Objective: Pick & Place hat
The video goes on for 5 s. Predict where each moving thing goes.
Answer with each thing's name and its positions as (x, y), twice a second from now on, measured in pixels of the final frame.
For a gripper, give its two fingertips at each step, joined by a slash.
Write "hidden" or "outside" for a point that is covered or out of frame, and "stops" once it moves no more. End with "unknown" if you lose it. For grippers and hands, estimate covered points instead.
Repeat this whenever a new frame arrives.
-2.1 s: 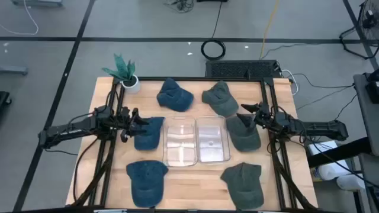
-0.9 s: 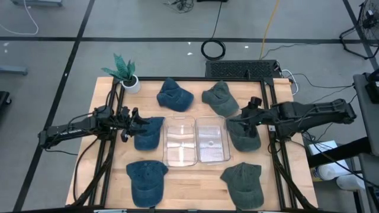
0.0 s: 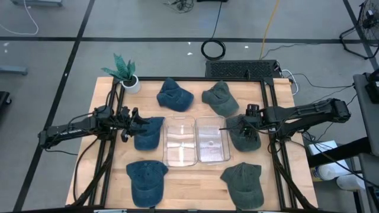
robot's right gripper: (244, 129)/(245, 117) (243, 129)/(244, 117) (244, 126)/(244, 120) (244, 125)/(244, 124) (244, 125)/(244, 125) (244, 125)/(244, 125) (243, 124)/(243, 124) (245, 122)/(245, 122) (247, 120)/(247, 120) (249, 119)/(249, 119) (249, 118)/(249, 118)

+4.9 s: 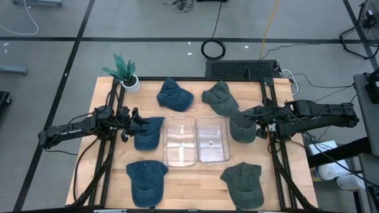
green baseball cap: (244, 125) (242, 128) (225, 138) (216, 141) (212, 136) stops
robot's right gripper: (250, 118)/(250, 118) (242, 126)/(242, 126) (239, 132)/(239, 132) (226, 133)/(226, 133) (220, 133)/(220, 133) (218, 135)/(218, 135) stops

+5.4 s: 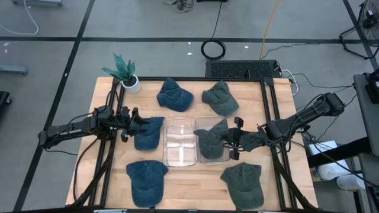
robot's right gripper: (220, 138)/(220, 138) (220, 142)/(220, 142) (222, 141)/(222, 141) (222, 142)/(222, 142) (220, 142)/(220, 142) (216, 138)/(216, 138) (213, 140)/(214, 139) (213, 140)/(214, 135) (209, 140)/(210, 131) (209, 139)/(209, 139) (202, 138)/(202, 138)

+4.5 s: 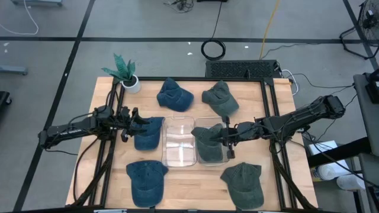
clear plastic bin with label: (211, 141) (211, 141) (212, 141) (212, 142) (212, 142) (212, 142) (216, 142) stops
robot's right gripper: (209, 139)/(209, 139) (202, 138)/(202, 138) (202, 136)/(202, 136) (202, 136)/(202, 136) (205, 136)/(205, 136) (210, 147)/(210, 147) (213, 148)/(213, 148) (214, 145)/(214, 145) (221, 148)/(221, 148) (221, 150)/(221, 150) (216, 150)/(216, 150)

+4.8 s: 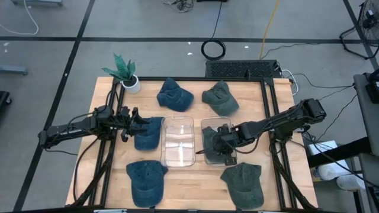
green baseball cap: (220, 99) (220, 99) (220, 99) (220, 99) (220, 99) (220, 98) (219, 97) (219, 96) (220, 94) (221, 93) (220, 87)
robot's right gripper: (217, 150)/(217, 150) (215, 149)/(215, 149) (222, 121)/(222, 121) (235, 111)/(237, 103) (233, 113)/(234, 105) (233, 112)/(233, 104) (230, 108)/(230, 102) (230, 106)/(230, 103) (231, 102)/(231, 101) (234, 96)/(234, 96) (241, 89)/(241, 89)

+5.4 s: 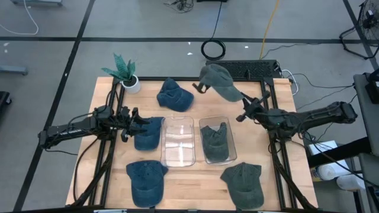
green baseball cap: (220, 82) (206, 106) (192, 129) (193, 139) (216, 128) (216, 130) (216, 131) (217, 131) (219, 129) (223, 120) (220, 129)
robot's right gripper: (241, 92)/(241, 92) (237, 108)/(237, 108) (229, 111)/(229, 111) (218, 134)/(218, 134) (243, 122)/(243, 122) (238, 125)/(238, 125) (233, 123)/(233, 123) (234, 125)/(234, 125) (243, 126)/(243, 126) (246, 117)/(246, 117) (240, 131)/(240, 131)

